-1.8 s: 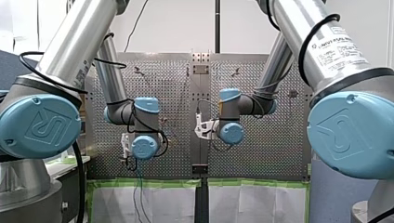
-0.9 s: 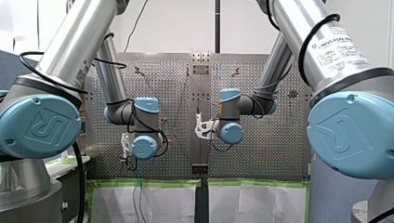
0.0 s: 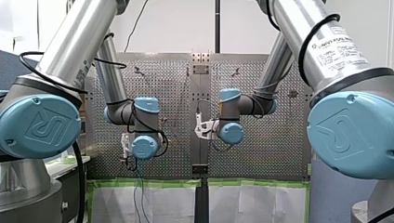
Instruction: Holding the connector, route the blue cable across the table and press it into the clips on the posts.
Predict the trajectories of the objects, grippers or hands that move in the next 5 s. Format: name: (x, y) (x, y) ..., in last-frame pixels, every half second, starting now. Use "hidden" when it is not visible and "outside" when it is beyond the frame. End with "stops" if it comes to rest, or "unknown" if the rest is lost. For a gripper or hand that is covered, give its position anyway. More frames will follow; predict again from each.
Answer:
blue cable with connector: (142, 176) (142, 176) (142, 176) (142, 176) (142, 176) (141, 177) (141, 177) (139, 178) (139, 178) (139, 170) (134, 161)
robot's left gripper: (160, 135) (160, 135) (160, 135) (160, 135) (160, 135) (161, 135) (161, 135) (154, 140) (154, 141) (159, 129) (150, 110)
robot's right gripper: (213, 127) (213, 127) (213, 127) (213, 127) (213, 127) (213, 131) (214, 146) (214, 146) (214, 146) (202, 127) (192, 100)

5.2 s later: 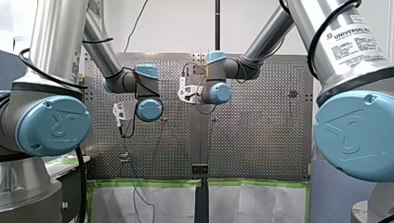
blue cable with connector: (132, 157) (128, 147) (125, 142) (124, 140) (122, 142) (121, 142) (122, 142) (122, 143) stops
robot's left gripper: (145, 105) (139, 87) (133, 68) (130, 67) (126, 68) (124, 69) (124, 69) (124, 70) (127, 70) (125, 75) (123, 78)
robot's right gripper: (189, 98) (185, 93) (179, 88) (172, 81) (164, 83) (164, 76) (164, 69) (163, 73) (166, 77) stops

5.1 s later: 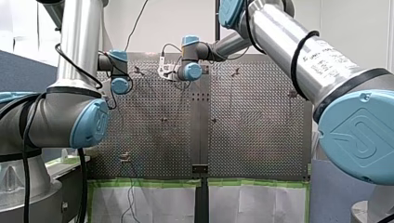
robot's left gripper: (122, 79) (126, 78) (126, 77) (135, 74) (142, 70) (149, 70) (151, 72) (152, 77) (151, 77) (150, 79) (148, 91)
robot's right gripper: (168, 76) (170, 77) (170, 77) (171, 76) (174, 76) (174, 76) (174, 77) (175, 77) (175, 77) (175, 79) (176, 90)

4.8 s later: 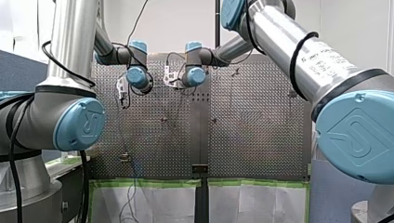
blue cable with connector: (126, 147) (129, 147) (132, 148) (132, 147) (132, 146) (132, 146) (133, 145) (133, 143) stops
robot's left gripper: (148, 87) (147, 96) (148, 110) (149, 116) (150, 121) (150, 119) (152, 121) (151, 115) (151, 115) (150, 118) (149, 115)
robot's right gripper: (176, 86) (177, 97) (178, 109) (176, 115) (177, 119) (181, 121) (186, 120) (191, 118) stops

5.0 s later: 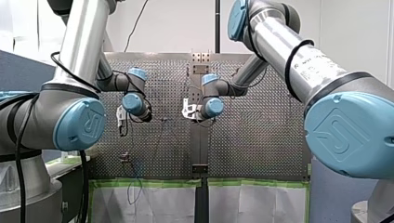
blue cable with connector: (134, 142) (134, 141) (134, 141) (134, 141) (134, 139) (134, 139) (134, 139) (134, 139) (134, 139) (134, 135) (134, 129)
robot's left gripper: (149, 115) (155, 121) (158, 115) (164, 115) (175, 118) (176, 117) (177, 121) (176, 122) (177, 121) (176, 114) (176, 97)
robot's right gripper: (194, 119) (196, 119) (197, 119) (197, 119) (197, 119) (198, 119) (198, 119) (199, 119) (199, 118) (200, 104) (203, 92)

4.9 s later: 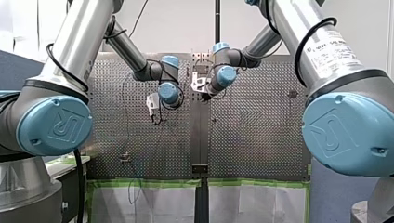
blue cable with connector: (133, 132) (138, 123) (140, 119) (140, 119) (141, 119) (141, 118) (143, 117) (144, 115) stops
robot's left gripper: (176, 102) (176, 82) (178, 72) (179, 77) (178, 73) (174, 74) (175, 75) (173, 77) (174, 82) (176, 77) (178, 72)
robot's right gripper: (203, 97) (205, 77) (205, 71) (203, 71) (203, 67) (207, 68) (209, 69) (214, 72) (215, 72) (218, 70) (219, 70)

